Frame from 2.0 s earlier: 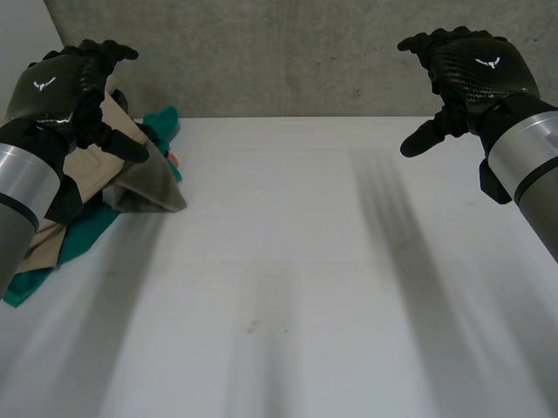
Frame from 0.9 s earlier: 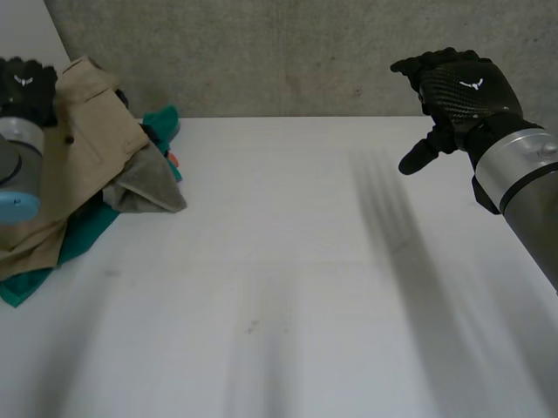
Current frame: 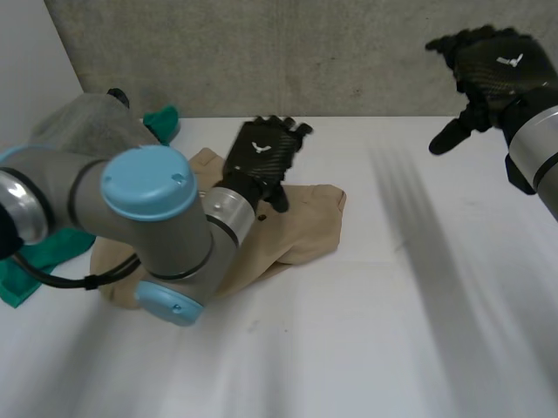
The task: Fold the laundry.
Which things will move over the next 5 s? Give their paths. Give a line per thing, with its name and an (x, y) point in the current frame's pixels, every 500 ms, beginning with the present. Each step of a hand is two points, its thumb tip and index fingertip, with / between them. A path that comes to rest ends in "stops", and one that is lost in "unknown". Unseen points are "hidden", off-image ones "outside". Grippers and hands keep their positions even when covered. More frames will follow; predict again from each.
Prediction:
khaki shorts: (218, 231) (248, 250) (279, 269) (310, 287) (303, 297) (297, 274) (296, 145) (308, 96) (289, 183) (304, 274) (300, 289)
left robot hand: (283, 209)/(310, 130) (280, 224)/(306, 153) (277, 238)/(302, 176) (274, 253)/(298, 199) (190, 261)/(212, 199) (161, 213)/(175, 172) (133, 57)/(136, 37) outside (188, 207)/(205, 180) (206, 304)/(247, 250) (201, 292)/(237, 243)
right robot hand: (433, 150)/(428, 46) (417, 216)/(395, 126) (401, 283)/(361, 206) (385, 349)/(328, 286) (350, 285)/(306, 229) (345, 209)/(316, 172) (427, 78)/(410, 45) outside (398, 210)/(374, 179) (437, 334)/(391, 297) (440, 353)/(391, 315)

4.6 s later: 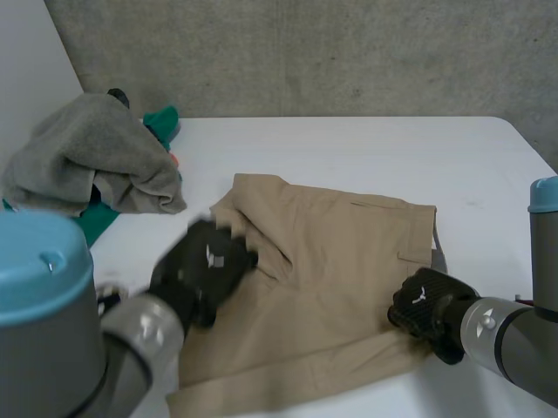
khaki shorts: (307, 292) (298, 288) (289, 284) (286, 285) (286, 286) (285, 284) (283, 281) (286, 279) (286, 279) (311, 260) (336, 247)
left robot hand: (209, 324)/(255, 264) (199, 284)/(232, 238) (189, 243)/(209, 212) (198, 234)/(219, 194) (211, 247)/(232, 212) (199, 240)/(219, 208) (183, 243)/(205, 202) (195, 281)/(219, 225) (208, 396)/(232, 353) (228, 278)/(247, 244) (243, 188)/(260, 156)
right robot hand: (445, 359)/(394, 320) (439, 351)/(391, 313) (433, 344)/(387, 306) (431, 342)/(386, 304) (431, 343)/(386, 304) (433, 341)/(388, 303) (430, 330)/(388, 291) (420, 309)/(387, 268) (422, 309)/(389, 268) (428, 262)/(400, 226) (441, 229)/(417, 195)

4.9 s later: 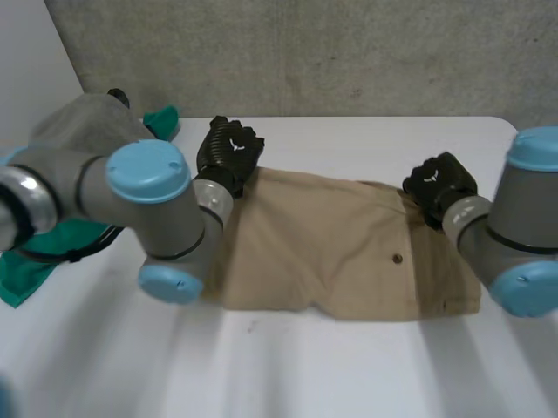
khaki shorts: (331, 246) (357, 255) (383, 264) (366, 277) (357, 283) (358, 284) (364, 266) (371, 248) (510, 171) (515, 179) (515, 181)
left robot hand: (244, 183)/(259, 157) (240, 206)/(262, 155) (235, 230)/(265, 154) (233, 212)/(260, 123) (280, 247)/(305, 164) (298, 309)/(324, 242) (325, 284)/(376, 202) (351, 258)/(428, 163) (355, 232)/(437, 125) (355, 230)/(434, 123) (185, 181)/(234, 132)
right robot hand: (432, 225)/(408, 192) (478, 245)/(452, 207) (523, 265)/(497, 223) (375, 273)/(357, 238) (364, 281)/(341, 224) (407, 303)/(377, 236) (418, 278)/(393, 227) (429, 253)/(408, 218) (549, 177)/(555, 146) outside (452, 300)/(395, 229)

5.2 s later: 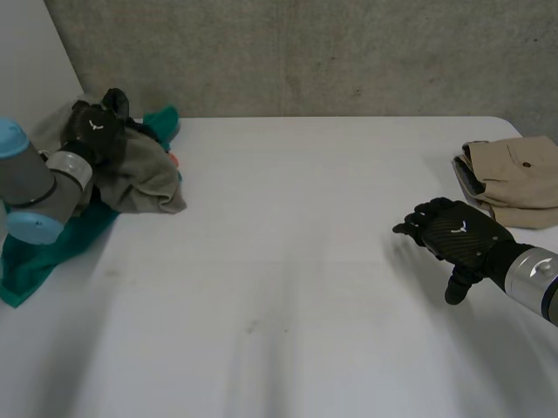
grey towel: (98, 163) (297, 196) (349, 251) (332, 283) (345, 220) (307, 235) (303, 245) (310, 243) (323, 236) (338, 211) (327, 91)
left robot hand: (118, 161)/(153, 136) (222, 162)/(239, 131) (266, 197)/(280, 152) (262, 243)/(275, 197) (254, 172)/(263, 146) (248, 181)/(257, 164) (271, 230)/(286, 210) (292, 261)/(315, 233) (243, 216)/(265, 191) (182, 163)/(198, 149) (177, 87)/(192, 57)
right robot hand: (452, 300)/(395, 229) (471, 242)/(444, 157) (455, 257)/(433, 170) (381, 322)/(362, 256) (405, 231)/(388, 195) (412, 199)/(392, 173) (410, 221)/(390, 195) (415, 238)/(397, 210) (443, 209)/(425, 185) (467, 167)/(448, 146) (446, 100)/(427, 83)

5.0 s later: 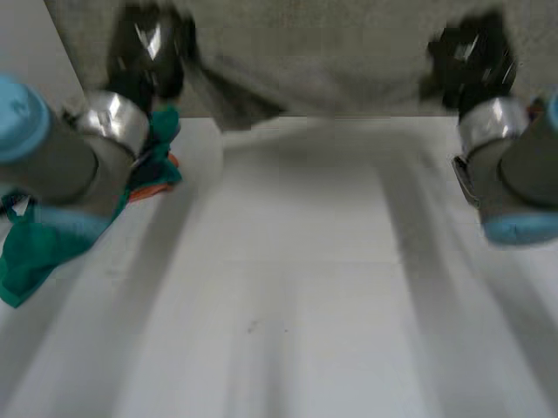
grey towel: (327, 91) (321, 160) (316, 214) (316, 214) (317, 213) (329, 197) (337, 107) (323, 143) (322, 211) (322, 217) (312, 213)
left robot hand: (177, 87)/(192, 57) (198, 172)/(212, 133) (212, 249)/(226, 204) (203, 285)/(218, 242) (198, 255)/(214, 223) (170, 176)/(183, 146) outside (181, 214)/(198, 174) (172, 195)/(186, 156) (166, 169)/(177, 132) (164, 146)/(174, 109)
right robot hand: (446, 100)/(427, 83) (431, 182)/(411, 157) (418, 248)/(398, 216) (419, 249)/(398, 216) (421, 246)/(401, 214) (467, 189)/(442, 163) outside (424, 225)/(398, 193) (445, 243)/(424, 195) (447, 277)/(425, 220) (421, 294)/(399, 246)

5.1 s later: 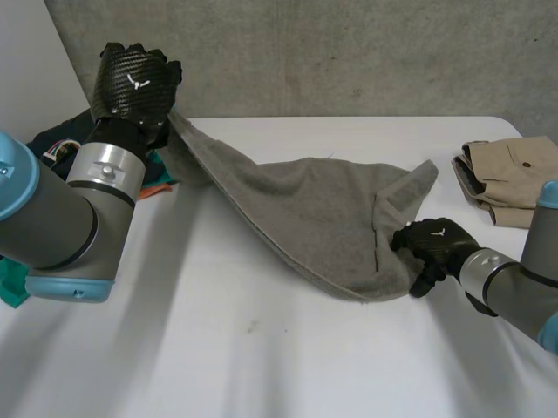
grey towel: (310, 212) (307, 209) (308, 215) (309, 221) (307, 219) (307, 208) (329, 171) (318, 54) (318, 170) (317, 255) (314, 223)
left robot hand: (163, 141)/(173, 104) (150, 138)/(162, 100) (153, 148)/(165, 112) (155, 158)/(167, 124) (156, 163)/(167, 130) (144, 165)/(156, 134) (103, 179)/(115, 152) outside outside (133, 281)/(157, 249) (164, 186)/(174, 154)
right robot hand: (415, 293)/(394, 247) (451, 201)/(440, 168) (442, 230)/(429, 197) (434, 259)/(417, 226) (434, 259)/(414, 228) (467, 215)/(447, 188) (556, 179)/(545, 155) outside outside (520, 280)/(483, 247) (458, 192)/(444, 161)

